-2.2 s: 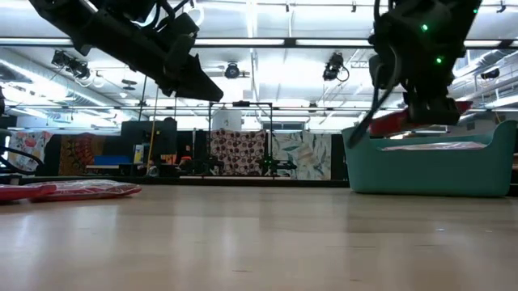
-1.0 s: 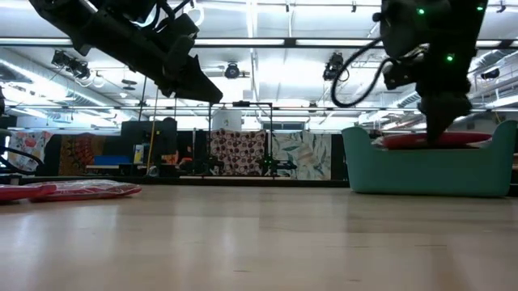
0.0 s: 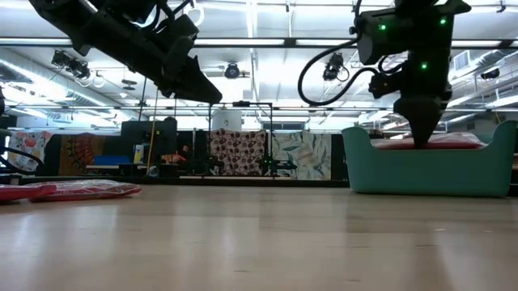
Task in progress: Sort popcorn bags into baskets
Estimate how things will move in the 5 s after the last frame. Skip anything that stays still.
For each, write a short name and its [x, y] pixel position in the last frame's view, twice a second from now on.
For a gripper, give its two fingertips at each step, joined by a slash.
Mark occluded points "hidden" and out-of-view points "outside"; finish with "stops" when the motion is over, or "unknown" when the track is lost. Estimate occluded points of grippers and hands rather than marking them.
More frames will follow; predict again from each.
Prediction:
red popcorn bag: [81, 190] [81, 190] [81, 190] [81, 190] [95, 191] [178, 194] [184, 195] [190, 196] [187, 197] [195, 196] [185, 190]
robot's left gripper: [218, 101]/[222, 98] [217, 103]/[221, 100] [178, 147]/[178, 141] [109, 165]/[108, 160] [87, 188]/[86, 191] [188, 173]/[184, 172] [169, 191]/[165, 193] [181, 196]/[176, 199] [157, 182]/[150, 183] [142, 192]/[134, 196] [168, 198]/[161, 204]
robot's right gripper: [419, 149]/[424, 142] [409, 122]/[414, 117] [337, 103]/[341, 103] [297, 110]/[300, 109] [276, 134]/[276, 128] [270, 133]/[270, 126] [261, 164]/[256, 149] [240, 191]/[233, 170] [250, 188]/[240, 167] [246, 191]/[234, 170] [243, 197]/[228, 176]

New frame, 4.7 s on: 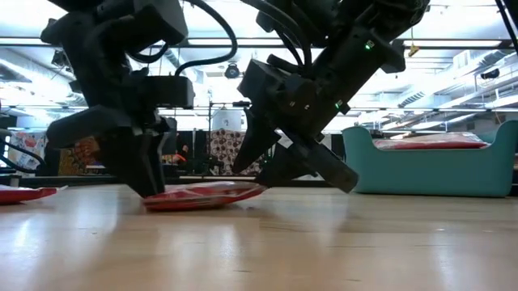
red popcorn bag: [202, 196] [169, 185] [172, 186] [176, 188] [262, 129] [340, 100] [382, 105] [403, 122] [423, 139] [439, 160] [451, 185]
robot's left gripper: [154, 202]/[146, 208] [172, 196]/[165, 202] [177, 195]/[171, 200] [182, 190]/[175, 196] [195, 122]/[194, 123] [194, 109]/[193, 107] [193, 110]/[192, 109] [192, 111]/[191, 109] [180, 119]/[176, 114] [142, 138]/[135, 131] [179, 124]/[173, 117]
robot's right gripper: [247, 192]/[234, 171] [224, 178]/[213, 156] [250, 203]/[236, 184] [230, 189]/[227, 184] [285, 136]/[284, 134] [361, 95]/[360, 93] [412, 99]/[411, 98] [419, 124]/[418, 118] [408, 113]/[408, 103] [419, 139]/[416, 128] [439, 122]/[423, 121]

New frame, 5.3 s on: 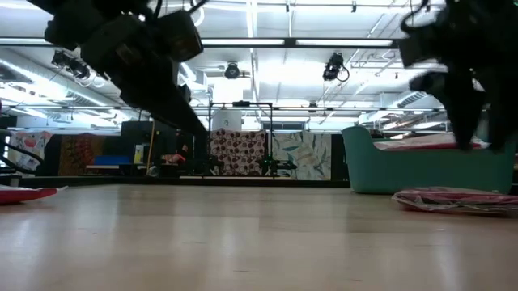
red popcorn bag: [458, 200] [402, 199] [293, 197] [293, 197] [294, 197] [298, 197] [297, 197] [290, 191] [292, 155] [341, 104] [407, 112]
robot's left gripper: [206, 136]/[202, 130] [195, 149]/[190, 144] [209, 148]/[205, 143] [229, 177]/[222, 183] [260, 164]/[258, 169] [269, 196]/[268, 200] [265, 200]/[263, 205] [263, 202]/[261, 207] [228, 149]/[224, 152] [214, 118]/[211, 120] [208, 119]/[205, 120]
robot's right gripper: [494, 149]/[464, 148] [430, 214]/[406, 206] [349, 148]/[335, 146] [367, 166]/[348, 163] [360, 185]/[338, 162] [364, 198]/[342, 176] [338, 205]/[320, 184] [312, 191]/[304, 181] [314, 155]/[312, 151] [342, 96]/[341, 93] [398, 106]/[398, 104]

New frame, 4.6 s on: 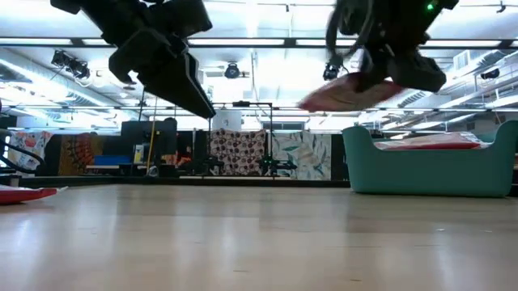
red popcorn bag: [353, 94] [420, 116] [430, 129] [421, 134] [419, 135] [419, 135] [419, 135] [419, 135] [418, 135] [416, 136] [399, 136]
red popcorn bag: [3, 194] [3, 194] [3, 194] [3, 194] [3, 194] [3, 194] [5, 195] [6, 195] [7, 195] [2, 194] [16, 192]
robot's left gripper: [213, 115]/[211, 116] [208, 119]/[205, 121] [219, 110]/[217, 111] [215, 113]/[213, 113] [125, 149]/[111, 141] outside outside [138, 195]/[130, 203] [19, 176]/outside outside outside
robot's right gripper: [355, 91]/[354, 89] [410, 110]/[410, 108] [420, 123]/[421, 118] [414, 117]/[417, 111] [363, 80]/[366, 79] [304, 89]/[305, 85] [291, 92]/[292, 86] [292, 79]/[292, 75] stops

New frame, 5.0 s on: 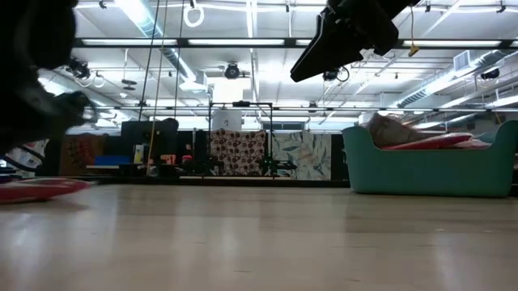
red popcorn bag: [16, 192] [136, 198] [173, 200] [177, 197] [185, 194] [205, 199] [226, 199] [237, 189] [244, 176] [294, 131] [360, 100]
robot's left gripper: outside [146, 191]/[134, 198] [175, 167]/[164, 168] [157, 196]/[148, 203] [168, 197]/[159, 203] [190, 191]/[186, 196] [205, 206]/[202, 211] [211, 209]/[207, 213] [211, 207]/[208, 211] [204, 131]/[201, 133] [199, 87]/[197, 85]
robot's right gripper: [292, 79]/[293, 74] [294, 80]/[294, 75] [307, 105]/[303, 105] [274, 145]/[270, 137] [249, 181]/[242, 161] [255, 191]/[244, 170] [272, 192]/[256, 169] [291, 207]/[272, 184] [259, 175]/[253, 163] [303, 131]/[301, 127] [356, 83]/[355, 81]

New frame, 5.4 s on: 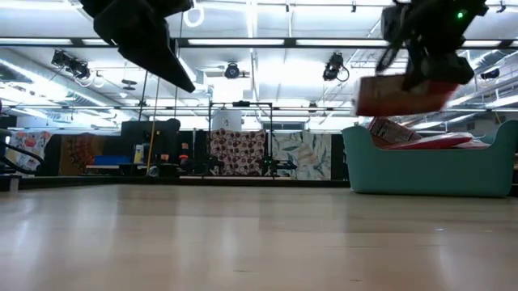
red popcorn bag: [406, 95] [417, 124] [408, 136] stops
robot's left gripper: [193, 90]/[191, 88] [195, 88]/[194, 86] [196, 88]/[194, 86] [188, 74]/[183, 68] [161, 62]/[158, 53] [140, 58]/[136, 50] [124, 56]/[117, 48] [115, 48]/[108, 41] stops
robot's right gripper: [402, 88]/[401, 86] [426, 117]/[425, 111] [430, 116]/[429, 109] [396, 81]/[397, 85] [387, 58]/[386, 69] [399, 45]/[398, 55] [396, 54]/[395, 65] [395, 58]/[396, 70] stops

